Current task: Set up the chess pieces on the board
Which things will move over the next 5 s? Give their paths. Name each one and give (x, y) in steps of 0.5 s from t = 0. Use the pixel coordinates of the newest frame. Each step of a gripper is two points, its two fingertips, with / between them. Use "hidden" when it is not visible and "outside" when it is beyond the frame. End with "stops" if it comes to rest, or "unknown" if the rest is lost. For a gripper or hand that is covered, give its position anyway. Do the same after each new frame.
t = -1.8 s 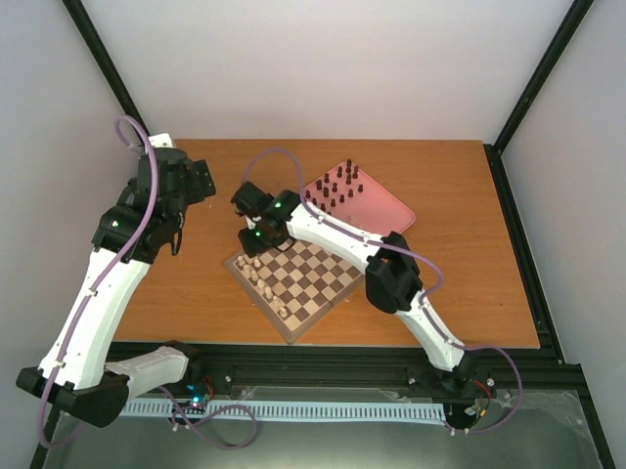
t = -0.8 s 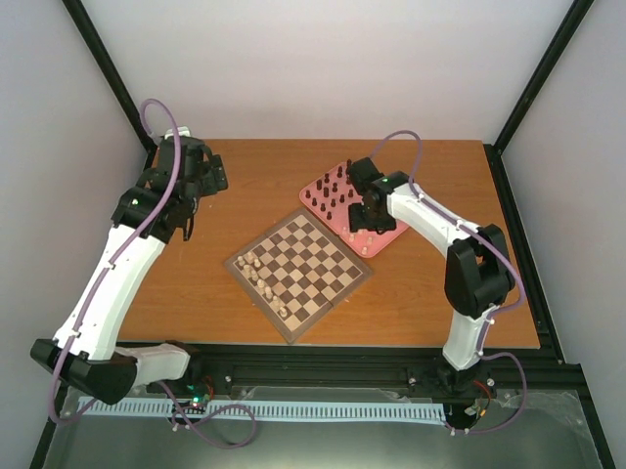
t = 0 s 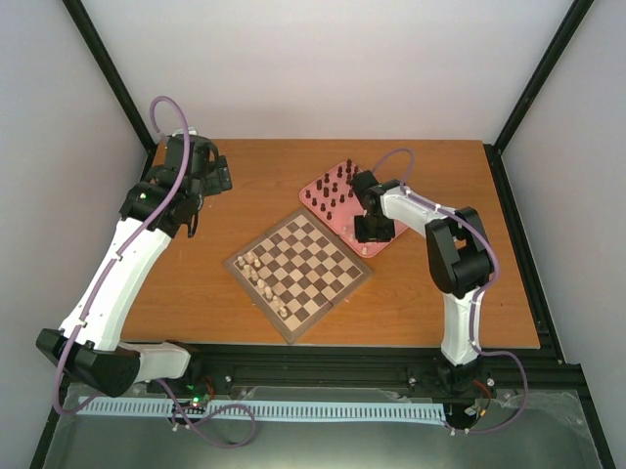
light wooden pawn: hidden (370, 240) hidden hidden hidden hidden hidden hidden hidden (265, 271) (265, 271)
robot's left gripper: (175, 173)/(219, 166) (175, 173)/(219, 166) (176, 174)/(220, 166) (178, 174)/(221, 167) (177, 179)/(221, 172) (165, 177)/(210, 168) (135, 169)/(184, 155) (131, 171)/(180, 157) (131, 172)/(179, 157) (133, 174)/(181, 158) (138, 170)/(186, 155)
robot's right gripper: (364, 241)/(377, 241) (368, 239)/(374, 239) (370, 234)/(373, 234) (293, 246)/(296, 245) (267, 265)/(270, 264) (264, 269)/(267, 267) (262, 269)/(265, 268) (262, 272)/(266, 270) (261, 274)/(271, 268) (259, 252)/(273, 245) (336, 226)/(350, 223)

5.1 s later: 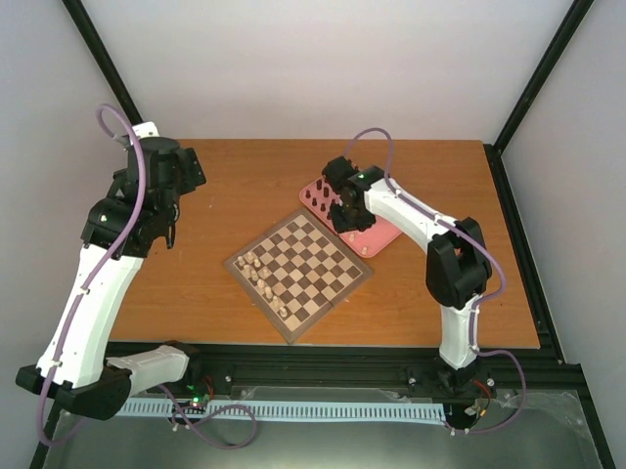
robot's left gripper: (139, 170)/(187, 155) (142, 171)/(189, 157) (142, 172)/(190, 158) (143, 173)/(190, 160) (144, 176)/(191, 163) (143, 177)/(190, 164) (142, 179)/(189, 165) (142, 181)/(189, 167) stops
robot's right gripper: (341, 228)/(355, 226) (359, 249)/(372, 246) (360, 246)/(371, 244) (362, 246)/(371, 245) (361, 249)/(370, 248) (364, 250)/(366, 249) (354, 236)/(357, 235) (280, 266)/(282, 264) (275, 273)/(277, 272) (273, 277)/(275, 276) (271, 276)/(273, 275)

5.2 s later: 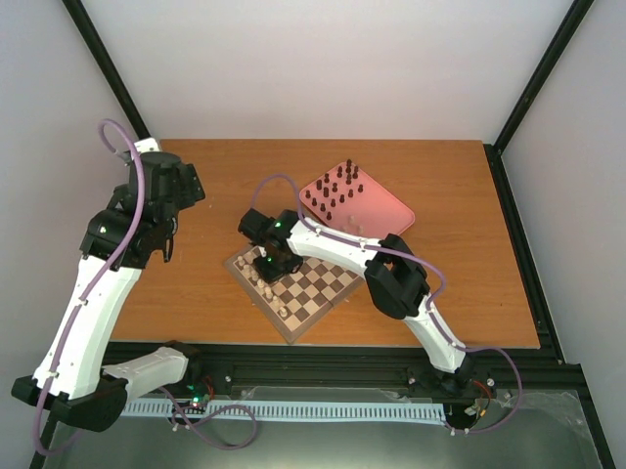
robot's right gripper: (272, 278)/(274, 277) (270, 278)/(272, 277) (269, 279)/(273, 277) (268, 281)/(275, 277) (265, 267)/(280, 259) (331, 223)/(350, 219) (344, 230)/(360, 227) (346, 237)/(357, 234) (348, 239)/(354, 237) (354, 236)/(357, 235) (296, 269)/(299, 268)

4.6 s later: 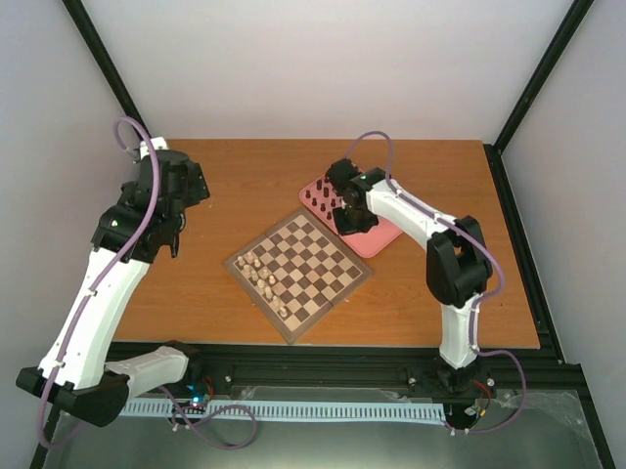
robot's left gripper: (145, 184)/(192, 171) (153, 183)/(199, 172) (150, 186)/(196, 174) (147, 189)/(193, 176) (146, 191)/(192, 177) (145, 191)/(191, 178) (145, 191)/(191, 178) (149, 187)/(195, 176) (164, 180)/(208, 172) (163, 170)/(208, 163) (167, 170)/(211, 163)
robot's right gripper: (349, 231)/(352, 231) (287, 280)/(289, 278) (282, 284)/(284, 283) (278, 285)/(280, 283) (279, 288)/(281, 286) (278, 291)/(285, 286) (277, 284)/(290, 275) (324, 235)/(341, 229) (359, 229)/(375, 226) (356, 227)/(369, 225) (358, 226)/(362, 226)

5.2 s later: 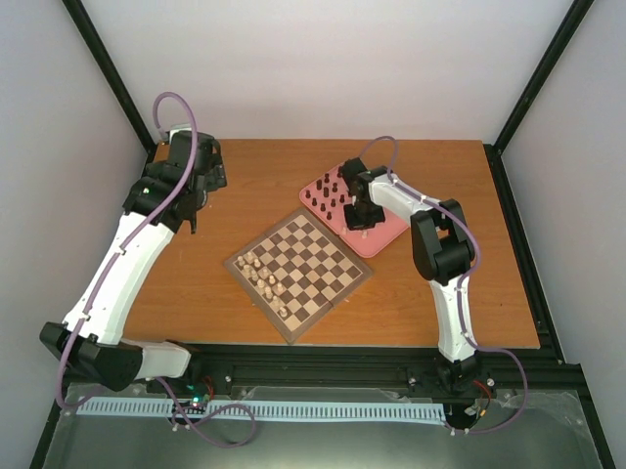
robot's left gripper: (166, 170)/(210, 163) (161, 171)/(207, 163) (159, 176)/(205, 167) (159, 177)/(204, 168) (162, 177)/(207, 169) (162, 178)/(208, 170) (163, 182)/(208, 174) (161, 186)/(206, 177) stops
robot's right gripper: (361, 228)/(361, 228) (362, 227)/(369, 226) (364, 239)/(375, 237) (362, 235)/(370, 233) (364, 237)/(368, 236) (354, 235)/(357, 234) (295, 278)/(298, 276) (288, 293)/(291, 291) (285, 293)/(288, 292) stops

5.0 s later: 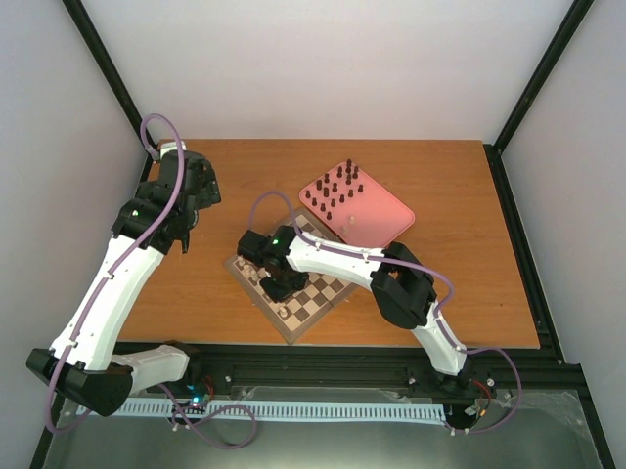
robot's right gripper: (283, 296)/(288, 293) (284, 295)/(293, 287) (295, 259)/(309, 251) (341, 225)/(355, 221) (341, 231)/(353, 228) (341, 232)/(347, 231) (343, 228)/(346, 227) (309, 272)/(312, 271) (295, 299)/(298, 297) (290, 305)/(293, 303) (293, 307)/(295, 304)

